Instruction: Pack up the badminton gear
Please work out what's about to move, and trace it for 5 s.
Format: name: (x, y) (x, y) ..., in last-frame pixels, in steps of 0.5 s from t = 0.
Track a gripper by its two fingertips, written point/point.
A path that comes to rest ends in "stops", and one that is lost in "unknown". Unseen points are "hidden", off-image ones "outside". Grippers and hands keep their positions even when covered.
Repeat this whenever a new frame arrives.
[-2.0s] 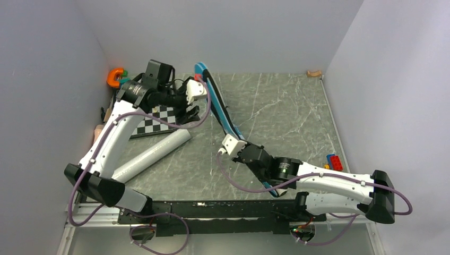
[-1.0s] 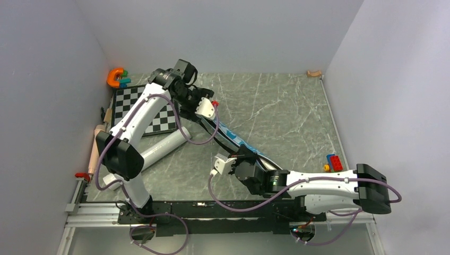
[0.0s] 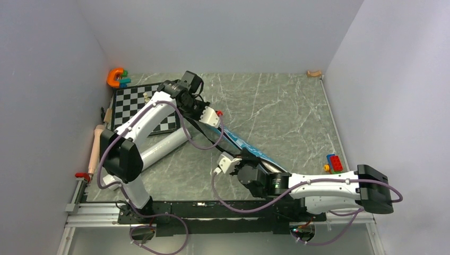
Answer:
blue racket bag: (227, 138) (215, 119) (213, 120) (219, 128) (220, 129) (221, 130) (220, 130) stops
badminton racket with white handle: (232, 141) (227, 119) hidden (227, 128) (228, 129) (229, 130) (228, 130) stops
robot's right gripper: (242, 149)/(243, 148) (247, 136)/(260, 129) (240, 113)/(253, 110) (222, 114)/(229, 112) (216, 114)/(221, 112) (215, 115)/(218, 114) (213, 117)/(215, 116) (215, 116)/(215, 116) (224, 118)/(224, 118) (219, 120)/(225, 119) (218, 118)/(219, 118)

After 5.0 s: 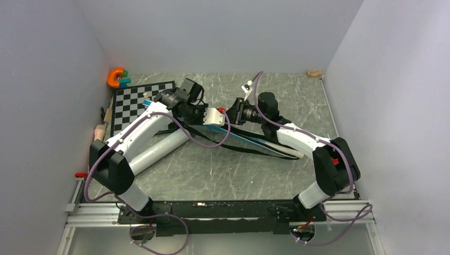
blue racket bag: (217, 130) (217, 130) (217, 130) (218, 130) (218, 131) (221, 130) (222, 130) (215, 125) (207, 123) (204, 126) (203, 127)
badminton racket with white handle: (225, 130) (225, 130) (225, 130) (226, 130) (226, 131) (227, 131) (227, 131) hidden hidden hidden (211, 128)
robot's left gripper: (200, 122)/(200, 122) (200, 121)/(200, 121) (200, 122)/(200, 122) (200, 122)/(200, 122) (202, 123)/(202, 123) (204, 122)/(204, 122) (204, 120)/(204, 120) (201, 118)/(201, 118) (194, 114)/(194, 114) (192, 117)/(192, 117) (190, 117)/(190, 117)
robot's right gripper: (218, 118)/(219, 118) (217, 119)/(218, 119) (215, 121)/(215, 121) (216, 121)/(216, 121) (227, 125)/(227, 125) (242, 129)/(242, 129) (259, 134)/(259, 134) (265, 138)/(267, 138) (251, 136)/(267, 131) (245, 143)/(261, 129) (242, 152)/(255, 139)

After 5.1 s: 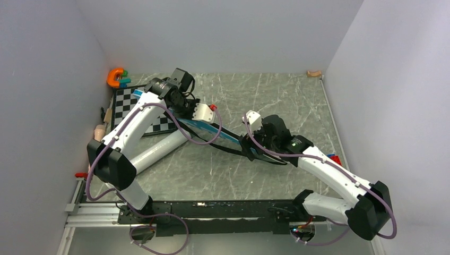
blue racket bag: (203, 127) (205, 129) (210, 131) (210, 132) (209, 132) (207, 132) (204, 129) (200, 125) (196, 122) (192, 121) (189, 120)
badminton racket with white handle: (211, 128) (214, 130) (216, 132) (215, 133) (214, 134) (213, 134) (211, 129) (209, 124) (206, 118) (200, 117) (196, 117)
robot's left gripper: (190, 117)/(190, 117) (190, 117)/(190, 117) (209, 114)/(207, 123) (225, 125)/(222, 136) (233, 125)/(230, 137) (235, 132)/(233, 138) (234, 136)/(234, 136) (230, 128)/(230, 128) (222, 112)/(222, 112) (215, 110)/(215, 110) (215, 110)/(215, 110)
robot's right gripper: (242, 152)/(255, 139) (251, 145)/(251, 144) (253, 146)/(253, 145) (250, 144)/(250, 144) (254, 144)/(254, 144) (251, 143)/(251, 143) (250, 143)/(252, 141) (292, 111)/(292, 111) (291, 106)/(291, 106) (302, 98)/(302, 98) (288, 105)/(288, 105)

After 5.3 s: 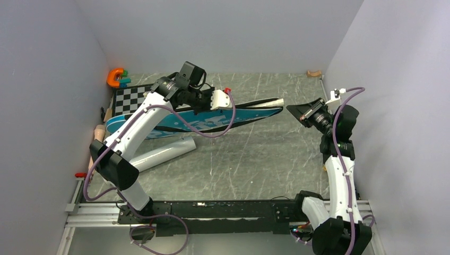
blue racket bag: (188, 120) (188, 121) (187, 122) (188, 122) (190, 123) (194, 125) (199, 129) (203, 132) (204, 132) stops
robot's left gripper: (215, 110)/(215, 110) (215, 110)/(215, 110) (213, 112)/(213, 112) (215, 114)/(215, 114) (217, 114)/(217, 114) (220, 112)/(220, 112) (226, 119)/(226, 119) (227, 120)/(227, 120) stops
robot's right gripper: (288, 106)/(288, 106) (289, 104)/(289, 104) (279, 104)/(279, 104) (276, 114)/(277, 114) (287, 100)/(293, 103) (251, 117)/(257, 120) (236, 119)/(240, 119) (232, 119)/(234, 118) (229, 119)/(230, 119) (242, 116)/(242, 116) (272, 115)/(272, 115)

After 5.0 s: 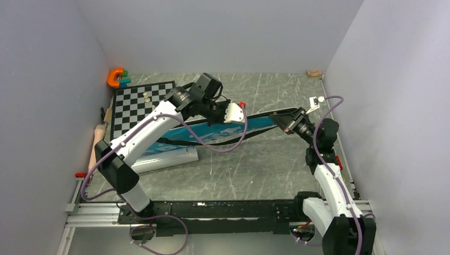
blue racket bag: (207, 132) (203, 134) (198, 136) (196, 136) (196, 132) (206, 134) (220, 138) (230, 140) stops
robot's left gripper: (229, 122)/(229, 122) (228, 125)/(228, 125) (226, 125)/(226, 125) (223, 126)/(223, 126) (215, 126)/(215, 126) (238, 134)/(238, 134) (250, 141)/(250, 141) (260, 144)/(259, 145) (254, 105)/(248, 127) (186, 123)/(187, 143) (173, 148)/(170, 167)
robot's right gripper: (270, 115)/(270, 115) (286, 118)/(286, 118) (290, 119)/(290, 119) (291, 121)/(291, 121) (308, 121)/(311, 128) (307, 108)/(312, 116) (275, 123)/(280, 129) (273, 134)/(277, 139) (278, 130)/(283, 135) (280, 126)/(286, 131) (276, 124)/(284, 131)

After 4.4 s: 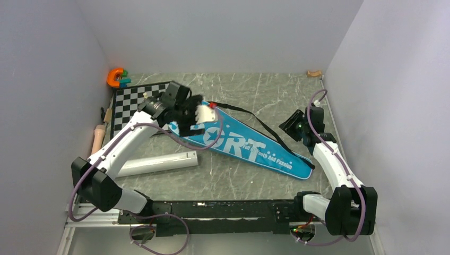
white shuttlecock tube: (150, 164) (156, 161) (162, 157) (196, 162) (208, 164) stops
robot's left gripper: (194, 111)/(195, 132) (172, 149)/(170, 167) (188, 154)/(185, 167) (241, 156)/(239, 170) (251, 152)/(250, 171) (177, 83)/(193, 98) (135, 122)/(153, 121) (143, 125)/(158, 124) (144, 128)/(161, 131) (138, 122)/(157, 124) (138, 124)/(158, 124)
robot's right gripper: (280, 126)/(286, 131) (276, 124)/(285, 131) (277, 123)/(284, 129) (278, 125)/(286, 131) (280, 123)/(289, 130) (289, 118)/(305, 129) (294, 120)/(312, 129) (298, 128)/(316, 137) (300, 124)/(319, 134) (292, 125)/(312, 131) (295, 119)/(314, 125)

